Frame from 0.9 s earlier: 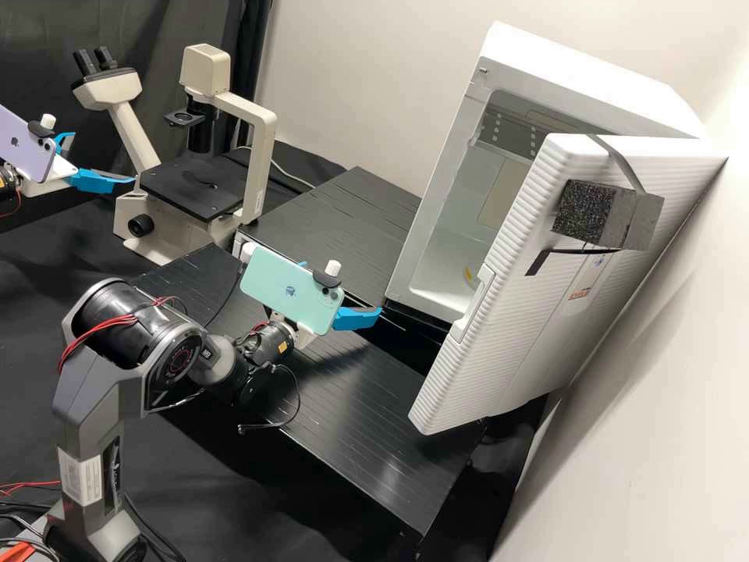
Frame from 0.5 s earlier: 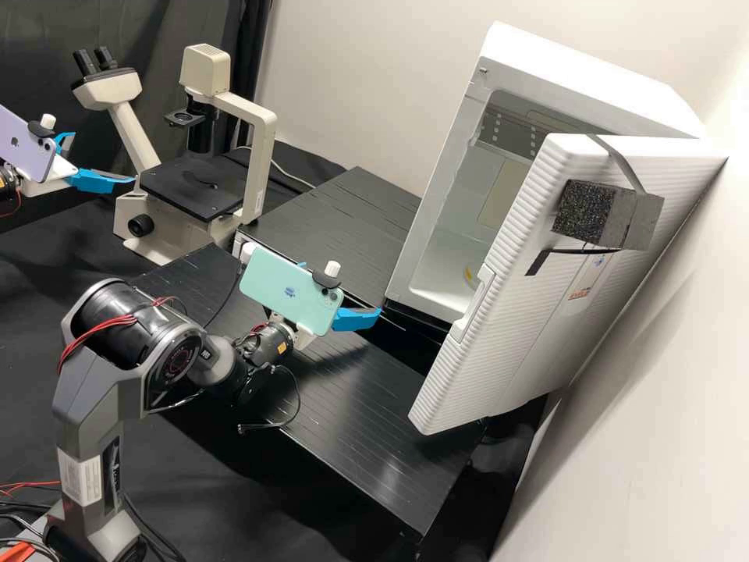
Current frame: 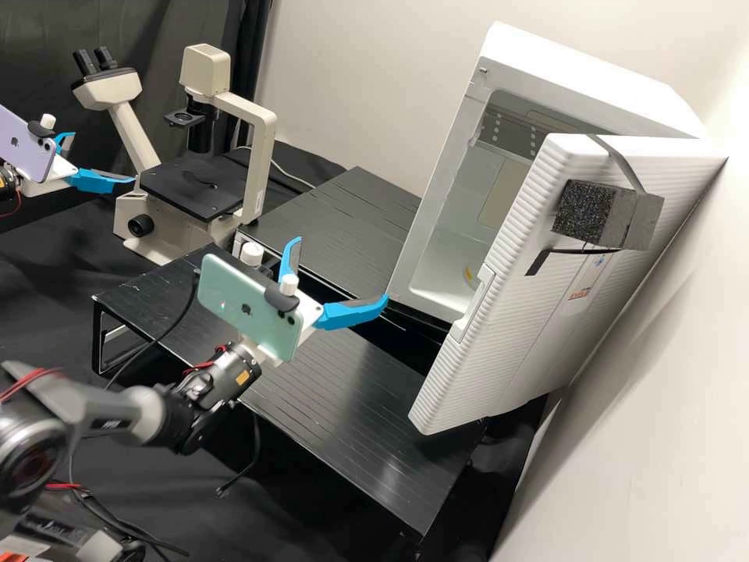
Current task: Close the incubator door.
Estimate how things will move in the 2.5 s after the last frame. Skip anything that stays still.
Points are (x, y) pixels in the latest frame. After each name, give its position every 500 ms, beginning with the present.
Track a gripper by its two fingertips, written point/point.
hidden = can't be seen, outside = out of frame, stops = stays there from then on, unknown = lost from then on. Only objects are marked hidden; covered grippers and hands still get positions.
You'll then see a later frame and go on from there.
white ribbed incubator door: (564, 274) (564, 274) (564, 274) (560, 269) (545, 246) (543, 229)
right blue gripper: (300, 238)/(387, 295) (344, 263)/(426, 337) (389, 288)/(465, 378) (397, 282)/(473, 376) (359, 225)/(446, 304) (329, 203)/(419, 269)

